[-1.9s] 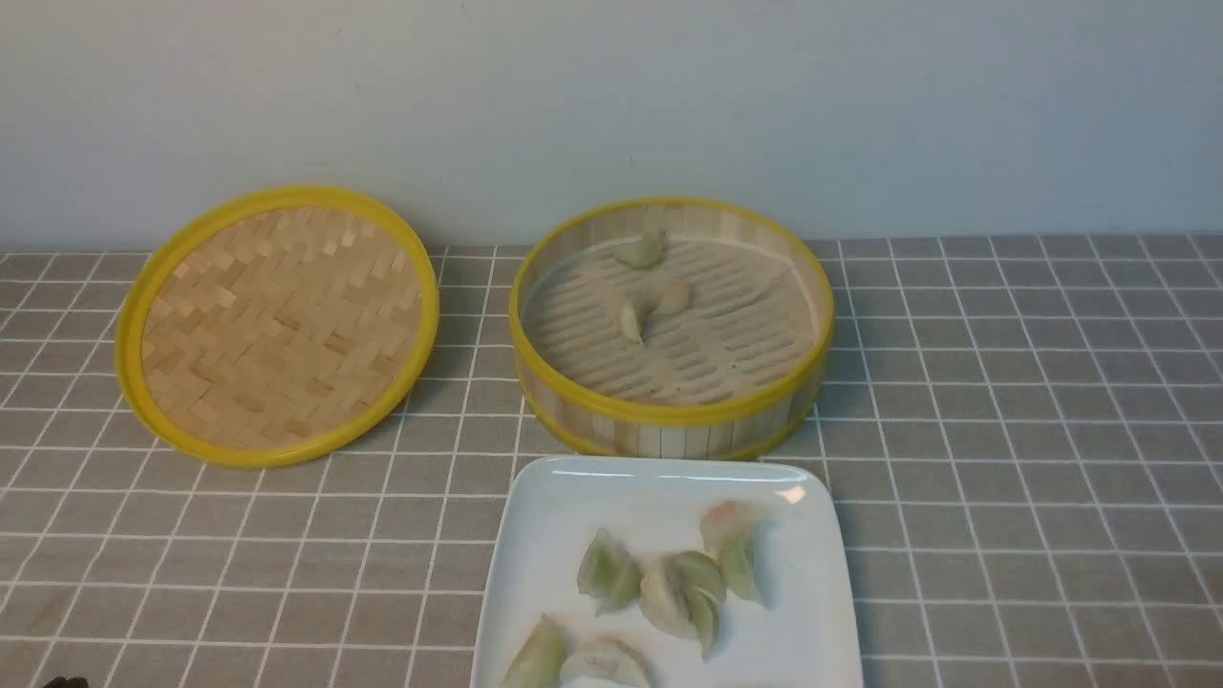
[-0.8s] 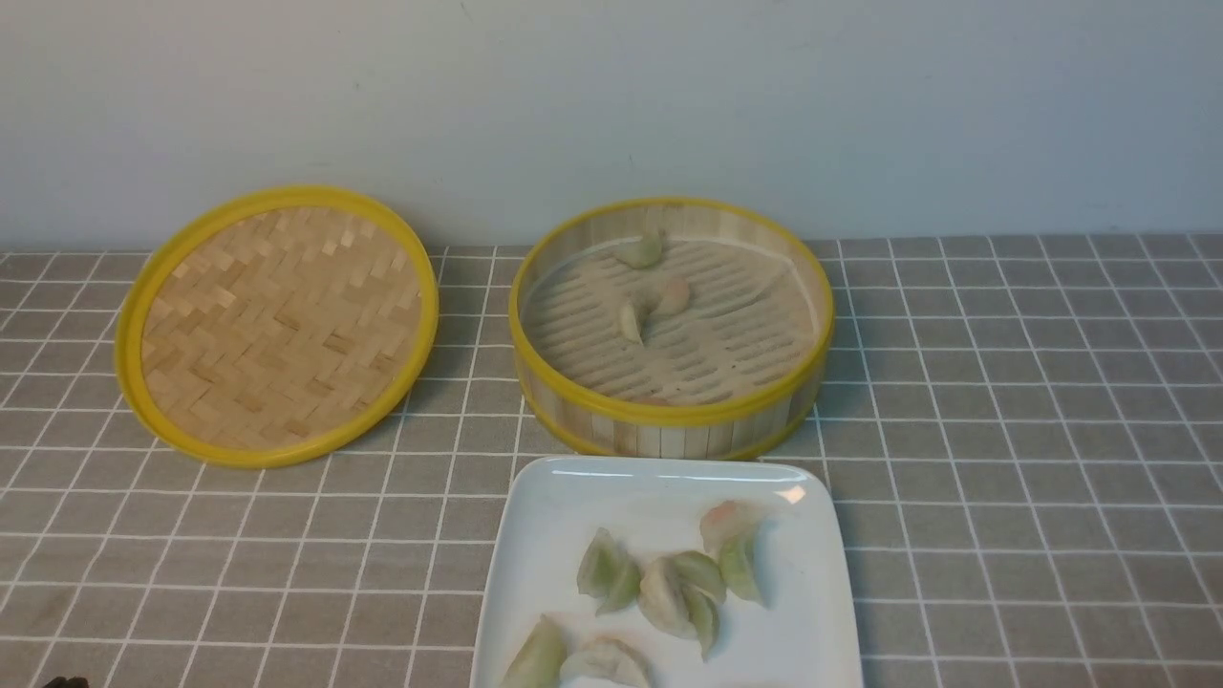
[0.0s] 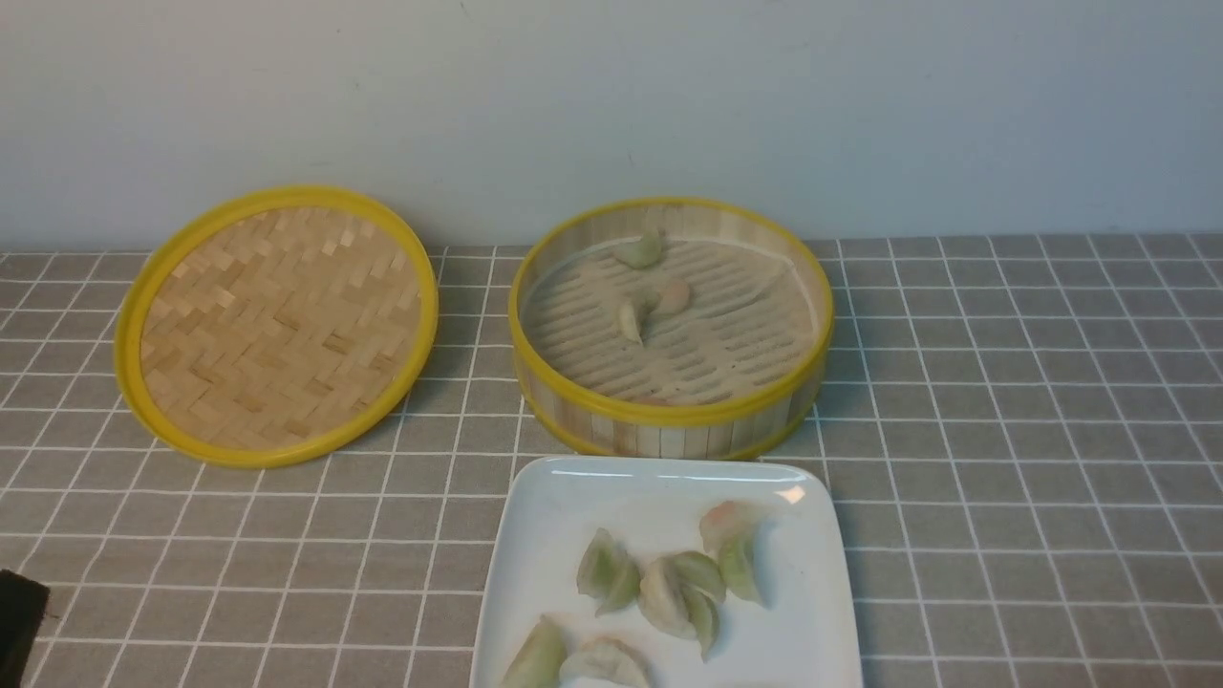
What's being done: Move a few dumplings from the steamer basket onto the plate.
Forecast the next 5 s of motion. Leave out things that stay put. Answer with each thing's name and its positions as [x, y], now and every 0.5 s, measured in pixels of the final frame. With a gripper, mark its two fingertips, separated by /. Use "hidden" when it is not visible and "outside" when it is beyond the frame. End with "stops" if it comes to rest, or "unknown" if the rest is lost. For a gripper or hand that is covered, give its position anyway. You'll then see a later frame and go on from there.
pale green dumpling: [633, 317] [633, 317] [633, 317] [633, 317] hidden hidden hidden hidden [619, 516] stops
robot's left gripper: [35, 592]/[35, 592] outside [337, 420]/[337, 420] [565, 300]/[565, 300] [616, 277]/[654, 298] [612, 307]/[652, 329] [592, 222]/[611, 232] [593, 476]/[611, 485] [592, 498]/[640, 534] [599, 374]/[599, 374] [615, 210]/[616, 210]

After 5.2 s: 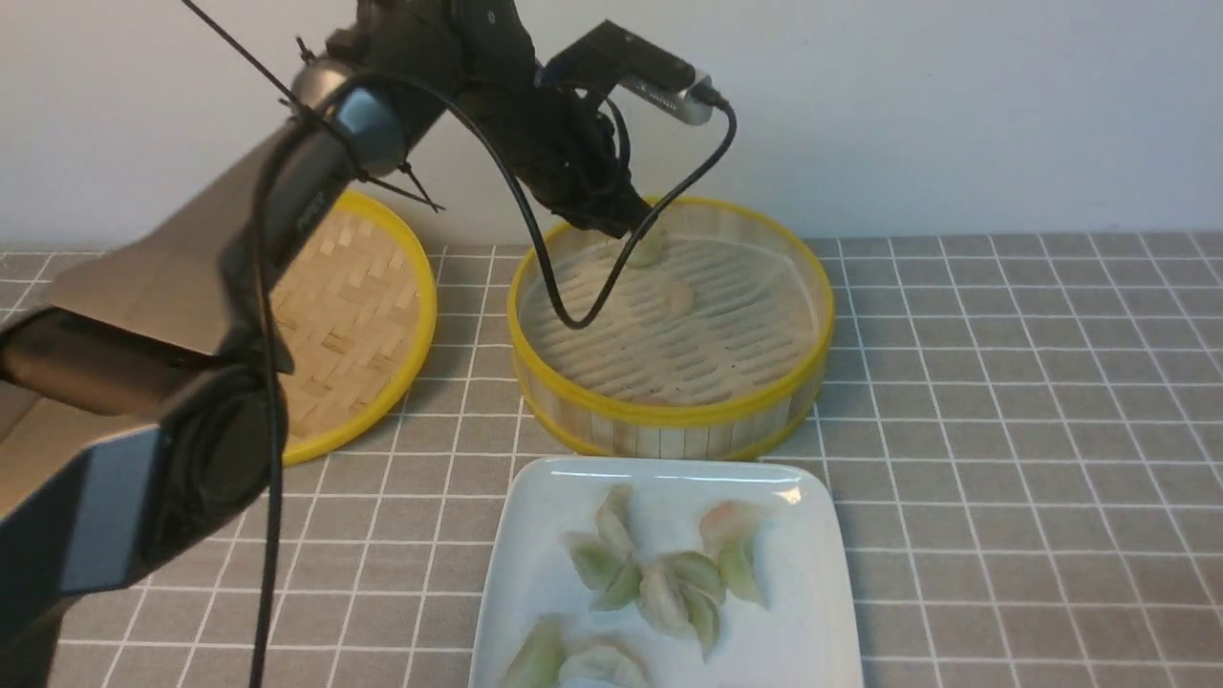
pale green dumpling: [642, 250] hidden hidden hidden hidden hidden hidden hidden [699, 633] [707, 662] [705, 666]
robot's left gripper: [623, 224]/[623, 224] [629, 238]/[630, 239] [633, 203]/[653, 221] [630, 242]/[657, 271] [640, 254]/[653, 267] [615, 167]/[631, 179] [572, 139]/[591, 148] [557, 338]/[578, 347] [635, 624]/[651, 641] [643, 616]/[685, 667] [515, 413]/[515, 414]
robot's right gripper: outside outside outside outside outside outside outside outside outside [1221, 447]/[1221, 447] [973, 270]/[974, 270]

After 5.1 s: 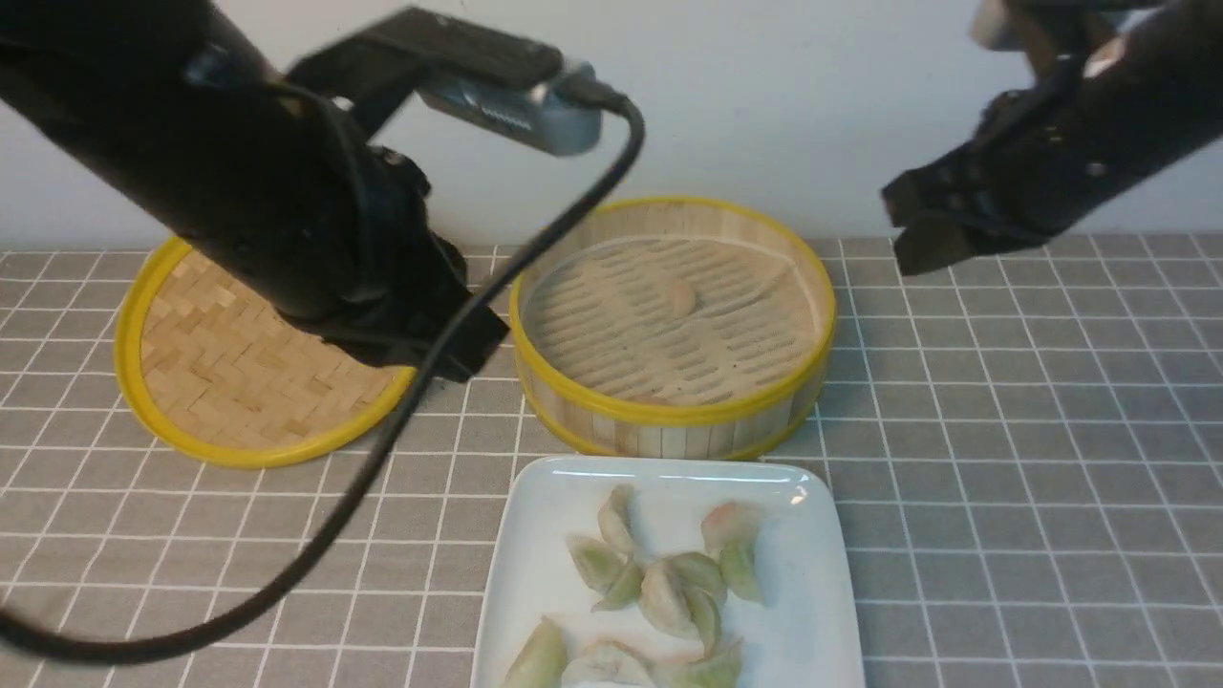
pink dumpling: [680, 296] [680, 296] hidden hidden hidden hidden [671, 527] stops
robot's left gripper: [471, 363]/[471, 363] [249, 255]/[249, 255] [128, 338]/[128, 338] [136, 399]/[136, 399] [61, 387]/[61, 387] [3, 391]/[3, 391] [5, 393]/[5, 393] [8, 395]/[8, 395] [36, 383]/[36, 383] outside outside
robot's right gripper: [904, 256]/[905, 256] [725, 257]/[749, 255] [661, 297]/[705, 282] [669, 305]/[703, 291] [678, 257]/[700, 251] [676, 533]/[698, 522] [655, 520]/[716, 491] [828, 167]/[828, 167] outside outside outside

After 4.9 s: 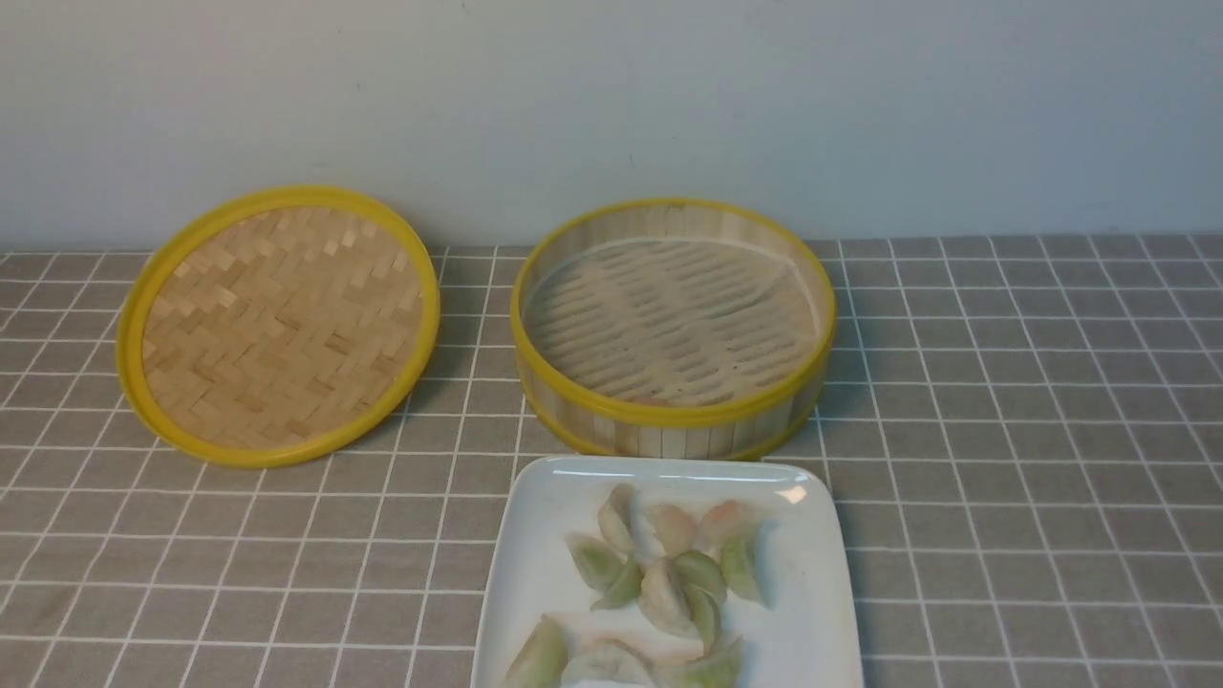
robot's left gripper: outside outside outside [67, 656]/[67, 656] outside stops

